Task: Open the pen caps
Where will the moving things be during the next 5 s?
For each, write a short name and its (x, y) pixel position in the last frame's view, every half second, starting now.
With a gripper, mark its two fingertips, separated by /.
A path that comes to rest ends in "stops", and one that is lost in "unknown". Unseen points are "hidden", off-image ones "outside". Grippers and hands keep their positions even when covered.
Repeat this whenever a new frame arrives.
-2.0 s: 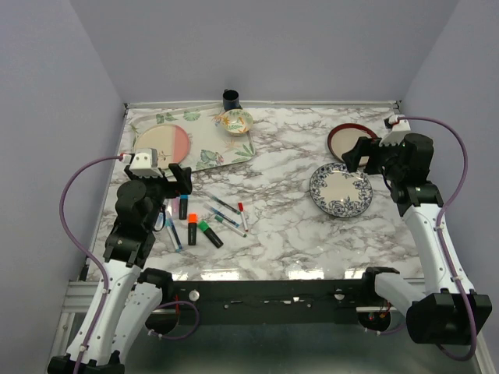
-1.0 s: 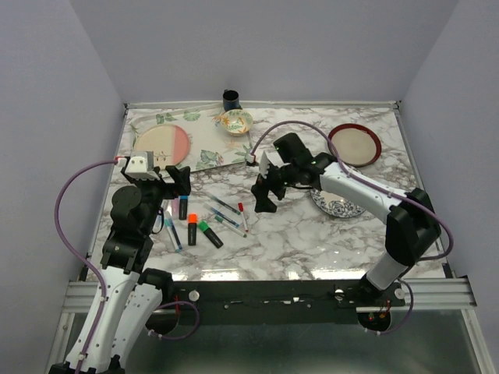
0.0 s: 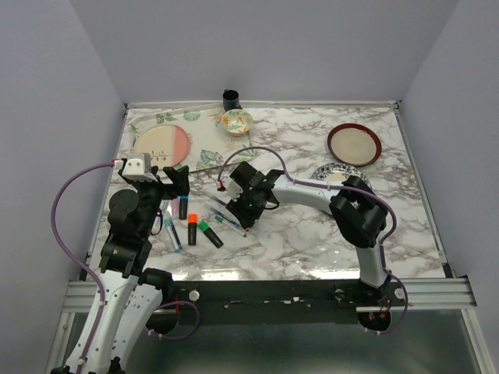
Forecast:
white marker with red tip: (244, 219) (247, 216) (251, 212) (263, 200) (259, 204) (258, 211) (258, 212) (258, 213) (259, 213) (262, 213) (270, 206)
red marker cap: hidden hidden (240, 204) (251, 192) (246, 196) (245, 202) (245, 204) (246, 206) (247, 205) (250, 205) (246, 203)
robot's left gripper: (159, 165)/(186, 165) (159, 165)/(186, 165) (162, 165)/(189, 166) (195, 180)/(212, 178) (224, 198)/(234, 192) (230, 200)/(241, 193) (237, 198)/(246, 192) (247, 198)/(251, 196) (249, 197)/(249, 197) (255, 195)/(255, 195) (202, 174)/(202, 174)
robot's right gripper: (243, 227)/(249, 218) (248, 219)/(250, 216) (258, 210)/(259, 209) (267, 196)/(268, 196) (260, 207)/(261, 207) (260, 212)/(260, 212) (259, 215)/(259, 214) (259, 215)/(259, 215) (259, 216)/(259, 213) (257, 215)/(257, 215) (255, 217)/(255, 217)

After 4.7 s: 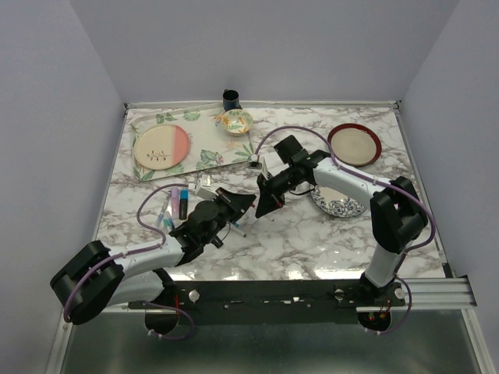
white marker with red tip: (263, 213) (277, 201) (290, 190) stops
red marker cap: (251, 205) (242, 201) (236, 197) (247, 194) (249, 194) stops
robot's left gripper: (253, 195)/(253, 195) (203, 180)/(203, 180) (233, 191)/(233, 191) (248, 189)/(248, 189) (243, 187)/(249, 185) (231, 181)/(245, 178) (211, 196)/(228, 191) (208, 206)/(223, 198) (212, 197)/(218, 193) (210, 197)/(215, 193) (210, 193)/(211, 193)
robot's right gripper: (257, 215)/(257, 215) (258, 214)/(258, 214) (286, 189)/(286, 189) (291, 189)/(293, 188) (292, 187)/(296, 186) (288, 185)/(294, 181) (278, 190)/(281, 182) (278, 193)/(280, 185) stops

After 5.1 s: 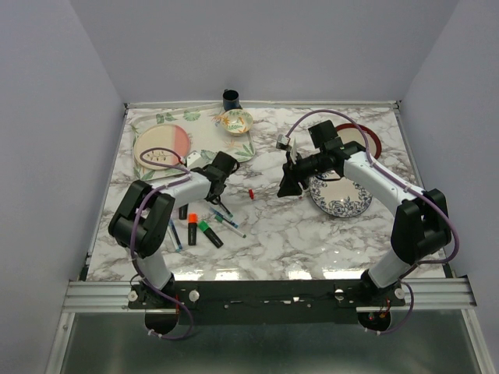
dark green pen: (223, 206) (230, 204) (242, 211) (258, 212) (260, 211) (260, 213) (260, 215) (265, 208) (277, 199) (285, 197) (289, 196)
clear cap of green pen: hidden (222, 192) (237, 195) (254, 194) (256, 193) (254, 194) (253, 196) hidden hidden hidden hidden
robot's left gripper: (211, 192)/(212, 192) (220, 188)/(221, 187) (239, 192)/(239, 192) (256, 189)/(256, 189) (253, 186)/(253, 186) (254, 185)/(257, 182) (243, 179)/(243, 179) (208, 177)/(208, 177) (221, 193)/(221, 193) (232, 201)/(232, 201) (237, 199)/(237, 199)
robot's right gripper: (278, 194)/(280, 186) (277, 196)/(279, 188) (268, 207)/(269, 201) (255, 212)/(257, 209) (254, 212)/(254, 212) (253, 215)/(253, 215) (252, 218)/(252, 218) (259, 212)/(259, 212) (275, 201)/(275, 201) (282, 197)/(282, 197) (285, 196)/(285, 196)

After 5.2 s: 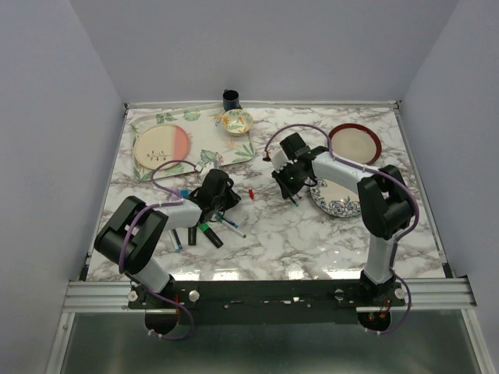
white marker with green cap: (231, 226) (231, 226) (231, 226) (231, 226) (231, 226) (231, 226) (231, 226) (231, 226) (230, 226) (229, 228) (223, 234)
robot's left gripper: (238, 198)/(238, 198) (242, 196)/(244, 195) (242, 196)/(247, 194) (228, 197)/(242, 191) (212, 205)/(229, 197) (205, 216)/(223, 206) (208, 215)/(223, 205) (210, 210)/(219, 203) (210, 206)/(215, 202) (210, 201)/(211, 201) (215, 196)/(215, 196)
robot's right gripper: (285, 196)/(286, 195) (288, 195)/(290, 193) (289, 195)/(292, 192) (281, 191)/(285, 186) (275, 195)/(277, 189) stops

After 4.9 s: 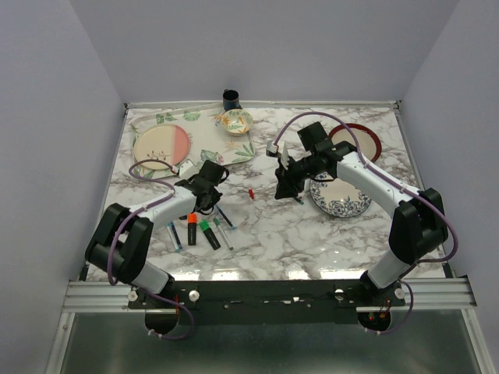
blue pen: (225, 217) (235, 213) (243, 210) (248, 208) (250, 207) (257, 210) (257, 209) (258, 210) (255, 209) (254, 216) (270, 204)
clear cap of blue pen: (215, 205) (227, 199) (236, 194) (242, 192) (245, 191) (251, 193) (251, 192) (251, 193) (248, 193) hidden hidden
robot's left gripper: (213, 199)/(213, 199) (224, 193)/(224, 193) (233, 188)/(233, 188) (239, 183)/(239, 183) (243, 183)/(243, 183) (251, 187)/(251, 187) (248, 184)/(248, 184) (245, 189)/(249, 186) (251, 188)/(251, 188) (201, 176)/(201, 176) (214, 201)/(214, 201)
robot's right gripper: (275, 197)/(276, 191) (271, 201)/(272, 194) (265, 208)/(264, 203) (262, 210)/(262, 206) (260, 211)/(260, 208) (257, 212)/(257, 209) (253, 215)/(253, 214) (253, 216)/(253, 216) (253, 217)/(253, 217) (250, 226)/(250, 226) (272, 207)/(272, 207)

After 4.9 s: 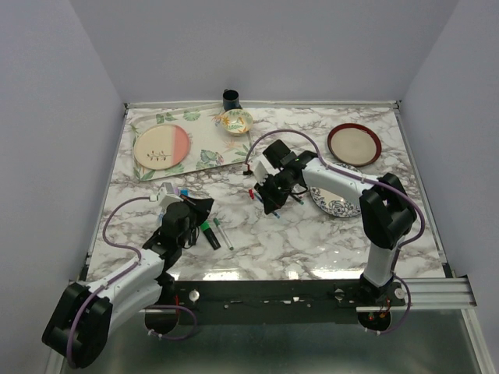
blue pen: (267, 206) (290, 195) (292, 194) stops
white marker with green cap: (223, 234) (223, 234) (223, 234) (223, 234) (223, 234) (223, 234) (223, 234) (223, 234) (224, 233) (228, 230) (240, 214)
robot's left gripper: (211, 199)/(211, 199) (232, 201)/(232, 201) (243, 201)/(243, 201) (241, 203)/(245, 201) (234, 205)/(244, 199) (216, 204)/(230, 196) (211, 228)/(227, 220) (216, 230)/(227, 225) (219, 223)/(225, 221) (225, 218)/(225, 218) (239, 194)/(239, 194)
robot's right gripper: (268, 210)/(268, 210) (289, 198)/(290, 197) (291, 200)/(293, 196) (294, 197)/(296, 193) (288, 194)/(291, 189) (274, 198)/(276, 192) (271, 200)/(273, 194) (271, 201)/(273, 195) (271, 201)/(273, 196) (270, 204)/(271, 198) (261, 214)/(261, 209)

